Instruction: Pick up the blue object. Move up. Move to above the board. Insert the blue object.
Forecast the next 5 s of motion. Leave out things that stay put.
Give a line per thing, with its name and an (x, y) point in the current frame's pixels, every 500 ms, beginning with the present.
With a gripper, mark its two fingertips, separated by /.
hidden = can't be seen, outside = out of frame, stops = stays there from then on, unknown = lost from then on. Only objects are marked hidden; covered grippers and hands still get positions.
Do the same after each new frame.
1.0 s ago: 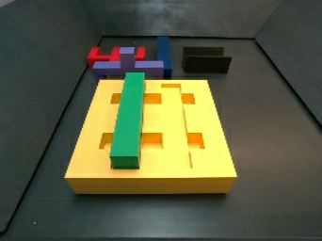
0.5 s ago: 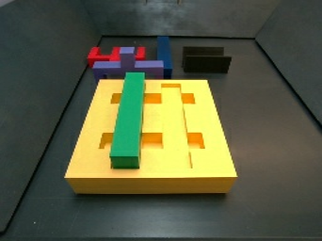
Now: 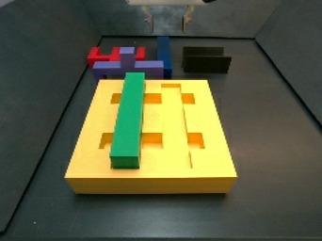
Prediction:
blue rectangular bar: (164, 57) (164, 57) (164, 57) (164, 57) (165, 56) (165, 54) (164, 46) (166, 34) hidden hidden hidden
robot gripper: (152, 33)/(184, 33) (151, 50)/(181, 50) (150, 56)/(177, 56) (156, 57)/(172, 57) (157, 55)/(172, 55) (157, 52)/(173, 52) (156, 43)/(173, 43) (157, 31)/(174, 31) outside outside outside

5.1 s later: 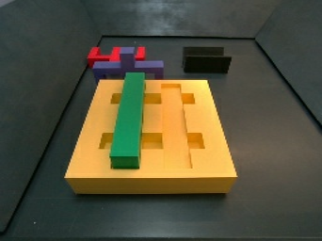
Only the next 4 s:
blue rectangular bar: hidden hidden hidden hidden (194, 84) (188, 96) (182, 108) (177, 118) (175, 120)
robot gripper: outside outside outside outside (174, 74)/(206, 72) (170, 87)/(200, 86) (165, 100)/(194, 100) (162, 110)/(189, 110) (160, 113)/(187, 113)

